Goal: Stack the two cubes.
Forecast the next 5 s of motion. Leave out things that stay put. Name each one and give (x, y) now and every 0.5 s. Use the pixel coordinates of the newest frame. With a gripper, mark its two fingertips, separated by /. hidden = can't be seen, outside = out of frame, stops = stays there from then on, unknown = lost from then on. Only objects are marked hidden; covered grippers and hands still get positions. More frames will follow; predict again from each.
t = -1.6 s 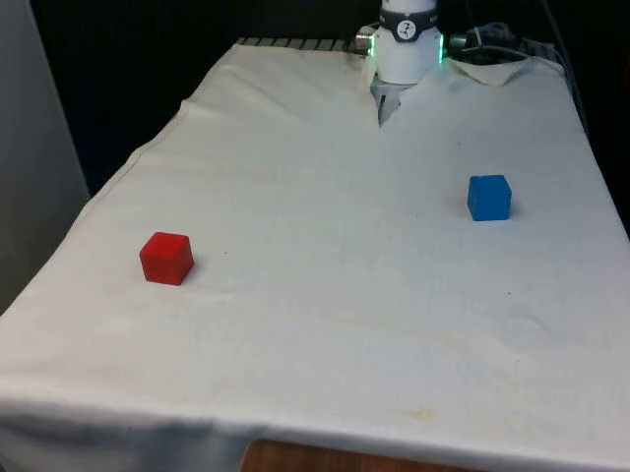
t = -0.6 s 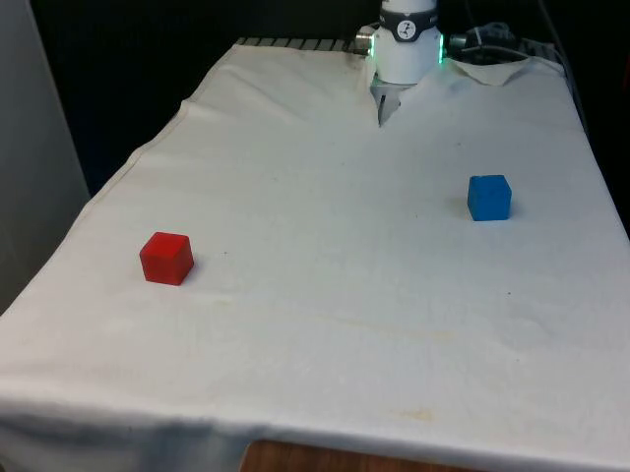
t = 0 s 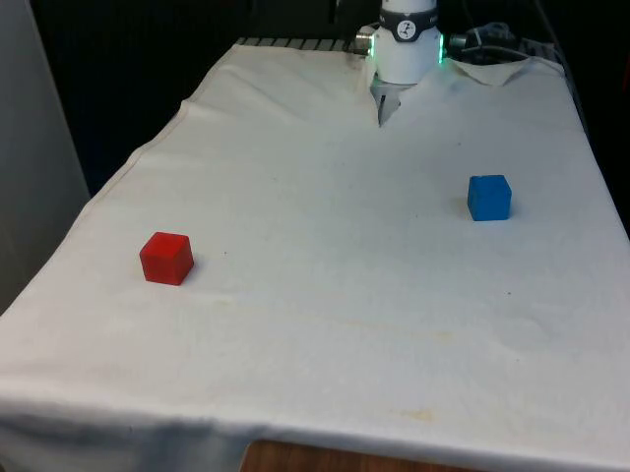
black robot gripper: (252, 17)/(333, 24) (220, 40)/(299, 46) (189, 63)/(266, 69) (157, 86)/(232, 91) (137, 120)/(211, 126) (127, 153)/(199, 160) (124, 182)/(195, 190) (124, 209)/(193, 216) (124, 232)/(192, 238) (126, 249)/(187, 254) (126, 254)/(178, 259)

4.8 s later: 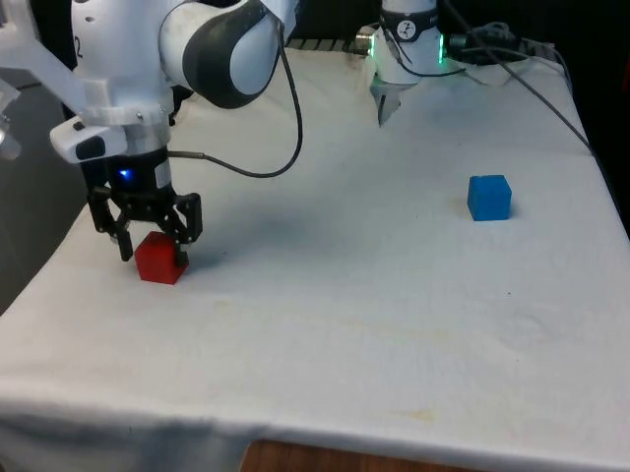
red cube: (161, 258) (156, 242) (150, 226) (154, 209) (175, 191) (203, 178) (232, 171) (258, 160) (280, 139) (302, 125) (327, 119)
black robot gripper: (127, 260)/(180, 265) (125, 244)/(176, 250) (124, 229)/(171, 235) (131, 214)/(176, 219) (152, 198)/(199, 202) (181, 186)/(226, 189) (210, 182)/(255, 182) (237, 171)/(281, 170) (259, 151)/(304, 149) (281, 137)/(325, 134) (307, 131)/(350, 128)

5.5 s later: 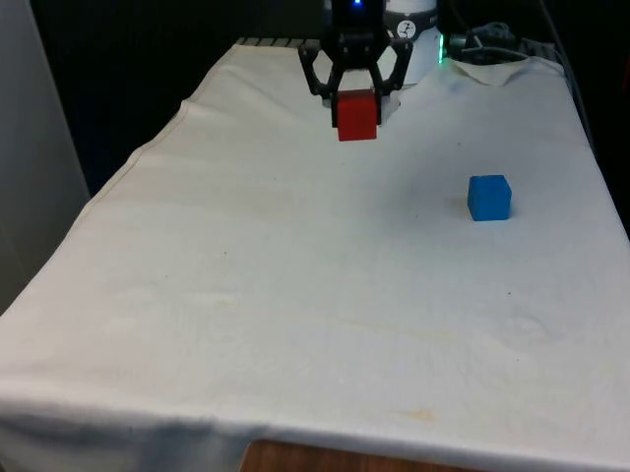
red cube: (356, 115) (389, 115) (411, 119) (429, 125) (453, 134) (474, 144) (482, 153) (487, 162) (490, 169) stops
black robot gripper: (335, 127)/(379, 124) (367, 127)/(411, 124) (389, 131)/(432, 128) (408, 136)/(450, 133) (432, 146)/(474, 142) (454, 157)/(495, 153) (461, 165)/(503, 162) (465, 173)/(509, 170) (466, 178)/(515, 174) (458, 170)/(525, 166) (459, 137)/(529, 135)

